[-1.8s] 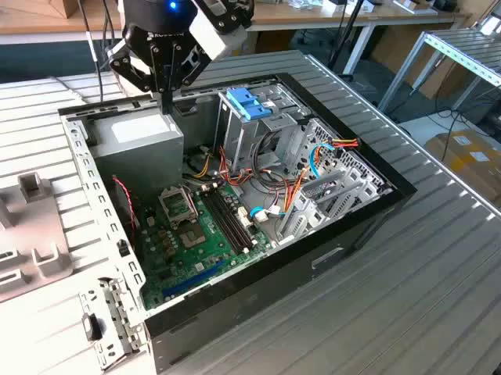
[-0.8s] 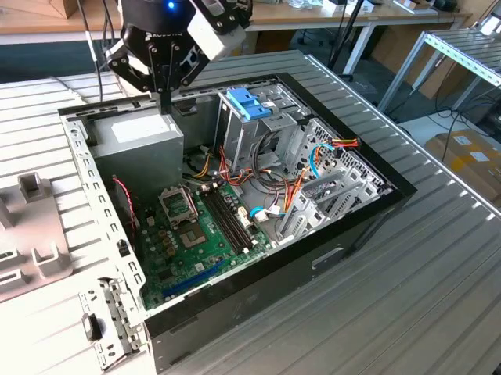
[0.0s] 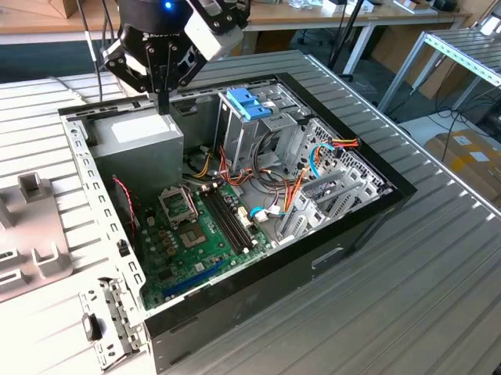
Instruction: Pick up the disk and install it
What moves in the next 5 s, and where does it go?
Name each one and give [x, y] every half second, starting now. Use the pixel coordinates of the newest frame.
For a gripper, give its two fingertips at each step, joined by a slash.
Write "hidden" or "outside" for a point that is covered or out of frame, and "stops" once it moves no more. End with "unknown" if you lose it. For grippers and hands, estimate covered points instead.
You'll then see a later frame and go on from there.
gripper: [163, 113]/[162, 113] [161, 113]/[161, 113] [159, 114]/[159, 114] [157, 114]/[157, 114] [156, 115]/[155, 115] [153, 115]/[153, 115] [151, 115]/[150, 116] [146, 117]/[145, 117] [144, 117]/[143, 117] [142, 117]/[141, 117] [139, 118]/[139, 118]

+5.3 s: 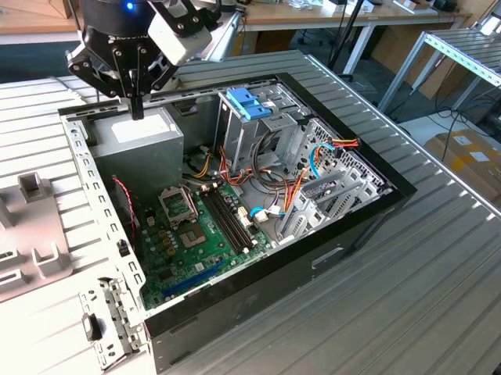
gripper: [138, 118]/[137, 118] [134, 119]/[134, 119] [132, 120]/[131, 120] [129, 120]/[128, 120] [126, 121]/[125, 121] [123, 121]/[122, 121] [120, 122]/[119, 122] [117, 123]/[117, 123] [114, 123]/[113, 123] [111, 124]/[110, 124] [108, 124]/[107, 125]

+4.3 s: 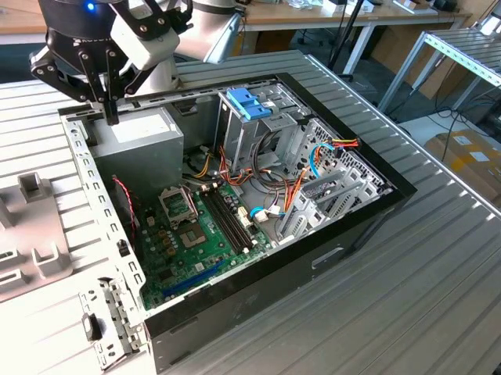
gripper: [112, 124]/[111, 124] [109, 124]/[108, 124] [106, 125]/[106, 125] [103, 126]/[102, 126] [100, 126]/[99, 126] [96, 127]/[95, 127] [92, 128]/[91, 128] [89, 129]/[88, 129] [86, 129]/[85, 129] [82, 130]/[81, 130] [78, 131]/[77, 131]

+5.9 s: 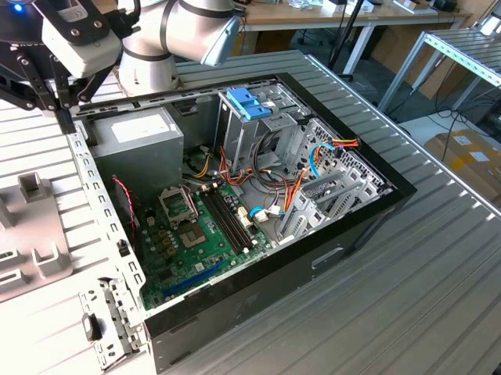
gripper: [69, 133]/[69, 133] [66, 133]/[65, 133] [62, 134]/[61, 134] [59, 135]/[58, 135] [53, 136]/[53, 136] [49, 137]/[48, 137] [44, 138]/[43, 138] [40, 139]/[39, 139] [36, 140]/[36, 140] [32, 141]/[31, 141] [27, 142]/[27, 142]

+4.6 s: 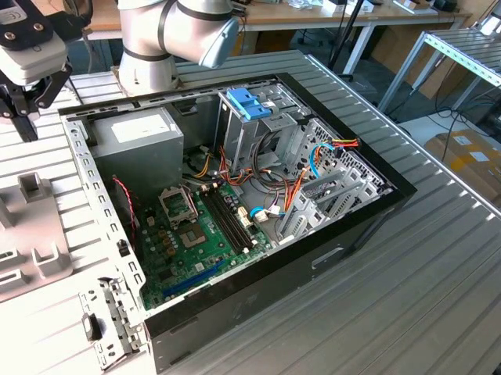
gripper: [30, 141]/[30, 141] [27, 142]/[26, 142] [23, 142]/[23, 142] [19, 143]/[18, 143] [13, 144]/[13, 145] [7, 146]/[7, 146] [1, 147]/[0, 147] outside outside outside outside

